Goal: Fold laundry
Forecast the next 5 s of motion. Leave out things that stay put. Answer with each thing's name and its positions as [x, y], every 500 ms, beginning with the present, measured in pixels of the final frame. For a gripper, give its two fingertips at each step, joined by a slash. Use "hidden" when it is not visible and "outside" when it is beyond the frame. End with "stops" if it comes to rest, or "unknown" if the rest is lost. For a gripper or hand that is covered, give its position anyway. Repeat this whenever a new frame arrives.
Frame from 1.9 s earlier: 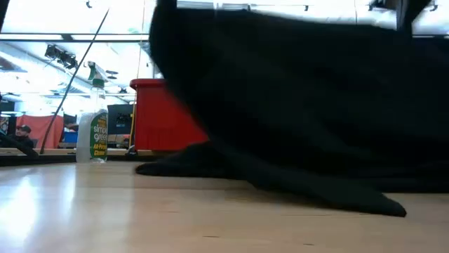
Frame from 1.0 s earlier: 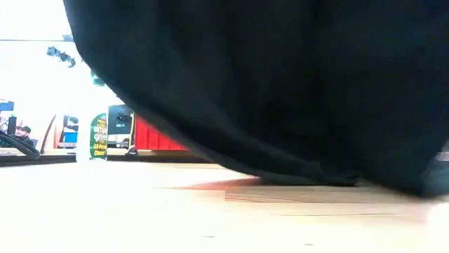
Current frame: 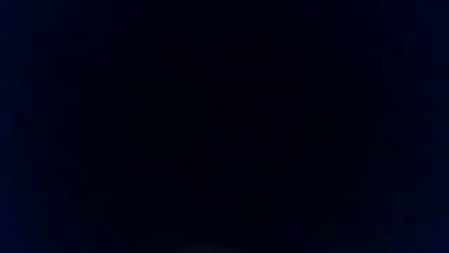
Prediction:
black shirt: [224, 126] [224, 126] [224, 126] [224, 126] [224, 126] [224, 126] [224, 126] [220, 134] [212, 148] [209, 158] [207, 162]
robot's left gripper: outside outside outside outside outside outside outside outside [138, 73]/[138, 73] [140, 112]/[142, 113] [194, 88]/[199, 83]
robot's right gripper: outside outside [132, 12]/[149, 66] outside outside outside outside outside [284, 66]/[284, 66] [287, 102]/[292, 102] [312, 103]/[316, 108]

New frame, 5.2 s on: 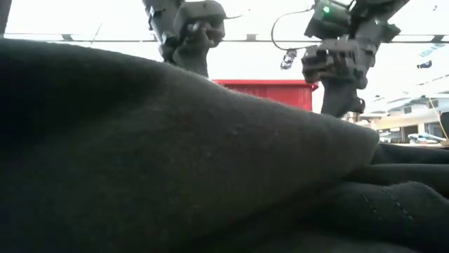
black shirt: [207, 162] [207, 162] [208, 168] [211, 176] [212, 180] [213, 184] [207, 178] [207, 171] [207, 171] [207, 171] [194, 144]
robot's left gripper: [204, 106]/[209, 102] [159, 178]/[162, 179] [151, 176]/[154, 177] [110, 179]/[109, 182] [83, 181]/[81, 185] [106, 178]/[105, 181] [118, 158]/[117, 163] [154, 83]/[157, 79] [142, 61]/[133, 46] [82, 202]/[52, 215] [144, 64]/[144, 64]
robot's right gripper: [321, 123]/[324, 128] [346, 160]/[348, 159] [327, 135]/[329, 136] [350, 174]/[350, 174] [328, 143]/[328, 143] [356, 131]/[356, 131] [328, 172]/[329, 172] [336, 107]/[336, 108] [425, 113]/[418, 118] outside [443, 173]/[429, 166]

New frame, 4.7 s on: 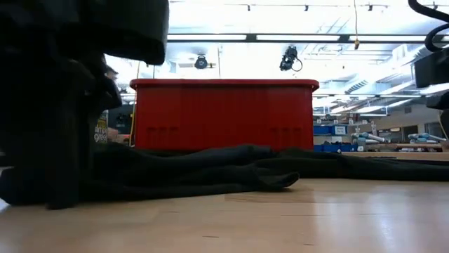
black shirt: [207, 171] [186, 126] [203, 109] [227, 115] [223, 155] [224, 174] [224, 183] [222, 176] [221, 169] stops
robot's left gripper: [83, 214]/[74, 221] [150, 8]/[150, 8] outside outside outside [155, 105]/[153, 99] [145, 180]/[143, 180] [125, 135]/[125, 135] [144, 68]/[145, 66] [105, 56]/[99, 32] [24, 154]/outside
robot's right gripper: outside [429, 189]/[417, 182] outside outside outside [435, 147]/[433, 150] [351, 182]/[351, 182] [307, 120]/[307, 120] [348, 86]/[347, 89] [368, 84]/[360, 90] [400, 151]/[385, 152]

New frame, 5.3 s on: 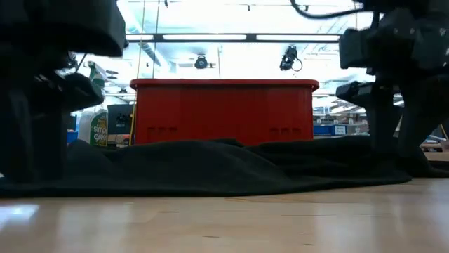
black shirt: [221, 169] [221, 169] [221, 107] [223, 86] [224, 108] [235, 135] [253, 157] [262, 180] [260, 186] stops
robot's left gripper: [58, 182]/[28, 186] [70, 209]/[57, 215] outside outside outside [190, 49]/[191, 39] [219, 147]/[220, 146] [297, 166]/[298, 165] [235, 86]/[237, 83] [119, 114]/[125, 105] [62, 145]/[73, 139]
robot's right gripper: [399, 159]/[376, 156] [410, 192]/[393, 188] outside outside outside [322, 55]/[323, 67] [391, 180]/[392, 180] [376, 164]/[377, 164] [329, 132]/[331, 134] [281, 100]/[283, 104] [234, 125]/[241, 139]

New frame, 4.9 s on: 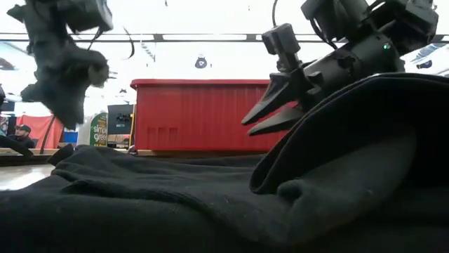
black shirt: [260, 186] [260, 186] [263, 188] [246, 183] [235, 182] [236, 187] [237, 190] [239, 192] [224, 186] [221, 184] [226, 190]
robot's left gripper: [69, 133]/[78, 128] [66, 168]/[75, 163] [57, 150]/[57, 150] outside [65, 41]/[65, 41] outside [61, 63]/[54, 50] [181, 147]/[181, 145] [84, 171]/[84, 171] [18, 134]/[18, 134] [151, 151]/[151, 151]
robot's right gripper: [242, 124]/[247, 133] [207, 122]/[223, 147] [300, 191]/[301, 192] [443, 130]/[442, 133] [372, 106]/[373, 107] outside outside [439, 164]/[440, 164] outside [440, 143]/[441, 144] [430, 182]/[431, 181]

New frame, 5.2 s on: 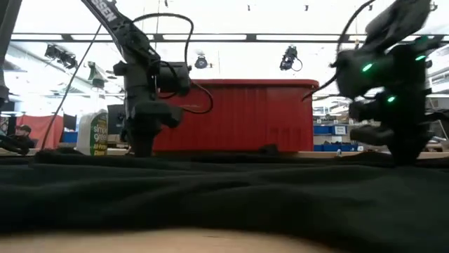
black shirt: [228, 193] [232, 188] [232, 188] [232, 188] [232, 188] [232, 188] [228, 152] [224, 116] [224, 127] [224, 163] [224, 181]
robot's left gripper: [144, 170]/[144, 170] [114, 169]/[115, 169] [108, 134]/[108, 134] [102, 73]/[97, 66] outside outside outside outside outside [89, 104]/[88, 104] [94, 107]/[86, 102]
robot's right gripper: [406, 175]/[407, 174] [355, 138]/[356, 138] outside [441, 69]/[422, 89] outside/[416, 161] outside/[448, 158] outside outside outside outside outside

